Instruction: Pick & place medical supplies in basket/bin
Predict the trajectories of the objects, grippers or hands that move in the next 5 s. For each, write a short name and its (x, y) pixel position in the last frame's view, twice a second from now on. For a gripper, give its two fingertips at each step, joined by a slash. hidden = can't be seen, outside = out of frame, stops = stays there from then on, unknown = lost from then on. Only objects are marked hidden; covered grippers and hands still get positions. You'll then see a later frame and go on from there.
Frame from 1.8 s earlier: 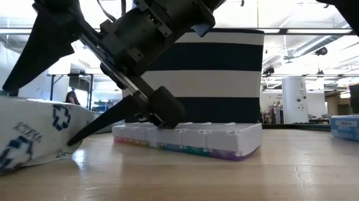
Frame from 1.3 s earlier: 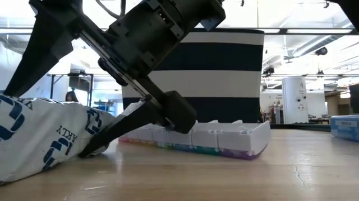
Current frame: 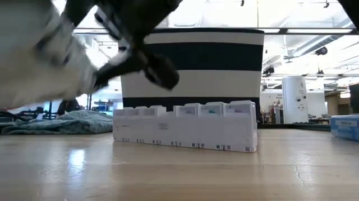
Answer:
white Vakly package with blue crosses: (35, 59) (91, 49) (147, 40) (203, 31) hidden hidden hidden hidden hidden hidden hidden
white pill organizer with rainbow lids: (187, 127) (187, 127) (187, 127) (187, 127) (187, 127) (187, 127) (187, 127) (187, 127) (187, 127) (187, 127) (165, 65)
robot's left gripper: outside (42, 1)/outside outside outside outside outside outside outside outside stops
robot's right gripper: (44, 58)/(74, 84) (108, 5)/(127, 24) outside/(189, 1) (198, 24)/(209, 29) outside/(204, 2) outside (255, 79)/(250, 83) (185, 101)/(210, 103) (180, 137)/(207, 131) (183, 144)/(207, 136) (168, 105)/(177, 106)

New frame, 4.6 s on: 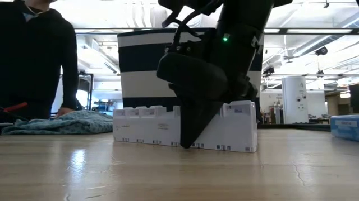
white pill organizer with rainbow lids: (187, 127) (160, 49) hidden hidden hidden hidden hidden hidden hidden hidden hidden
blue plastic first aid kit: (349, 128) (349, 128) (349, 128) (349, 128) (349, 128) (349, 128) (349, 128) (331, 131) (281, 136) (260, 138) (233, 140)
robot's left gripper: outside outside outside outside outside outside outside outside outside (65, 26)/outside (59, 97)/(88, 36)
robot's right gripper: (186, 145)/(208, 138) (149, 46)/(155, 50) outside (203, 32)/(210, 32) outside outside outside (319, 123)/outside (233, 63)/(267, 91) (286, 118)/(323, 131) (252, 120)/(288, 155)

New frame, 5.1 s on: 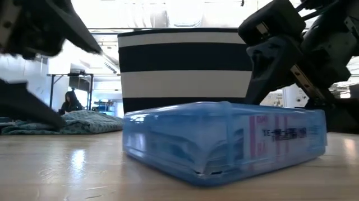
blue plastic first aid kit: (224, 141) (179, 125) (182, 80) hidden hidden hidden hidden hidden hidden hidden hidden
robot's left gripper: (69, 120)/(104, 60) (127, 164)/(171, 105) (145, 138)/(182, 86) (158, 24)/outside outside outside outside outside outside outside outside
robot's right gripper: (244, 121)/(279, 156) (208, 97)/(232, 139) (188, 50)/(208, 102) outside outside (198, 23)/(208, 31) outside/(203, 12) outside outside outside outside/(275, 1)

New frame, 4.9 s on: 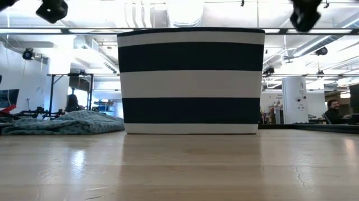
robot's left gripper: outside outside outside (80, 6)/outside (84, 19)/outside (89, 27)/(65, 3) (90, 32)/(67, 9) (94, 48)/(73, 27) (96, 65)/(76, 47) (95, 81)/(76, 66) (94, 89)/(75, 76)
robot's right gripper: outside outside/(279, 21) (307, 7)/(288, 37) (293, 31)/(281, 52) (285, 41)/(278, 58) (278, 44)/(276, 60) (273, 52)/(276, 65) stops

